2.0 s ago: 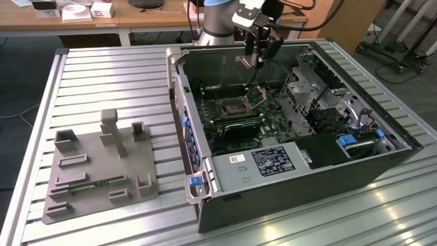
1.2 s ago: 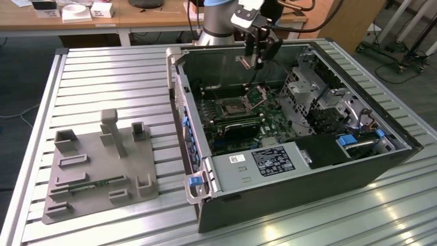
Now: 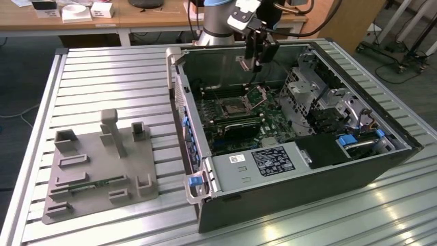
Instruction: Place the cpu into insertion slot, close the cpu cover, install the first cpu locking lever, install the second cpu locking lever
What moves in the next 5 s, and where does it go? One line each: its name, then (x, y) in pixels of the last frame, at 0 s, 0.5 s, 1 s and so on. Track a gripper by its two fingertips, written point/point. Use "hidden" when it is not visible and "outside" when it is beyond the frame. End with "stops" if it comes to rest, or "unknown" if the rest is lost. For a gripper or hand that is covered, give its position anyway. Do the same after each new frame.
cpu with grey handle: (247, 63) (246, 64) (246, 65) (245, 67) (245, 69) (244, 70) (244, 73) (243, 74) stops
gripper: (258, 71)/(250, 60) (256, 73)/(250, 62) (255, 74)/(249, 63) (254, 75)/(248, 65) (253, 77)/(248, 66) (252, 79)/(247, 68) (252, 81)/(246, 70) stops

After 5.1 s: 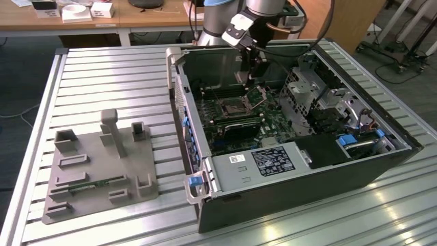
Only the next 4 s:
cpu with grey handle: (243, 77) (242, 79) (241, 81) (239, 83) (238, 85) stops
gripper: (251, 85)/(245, 74) (250, 87)/(244, 76) (248, 89)/(242, 78) (246, 91)/(240, 81) (244, 93)/(239, 82) stops

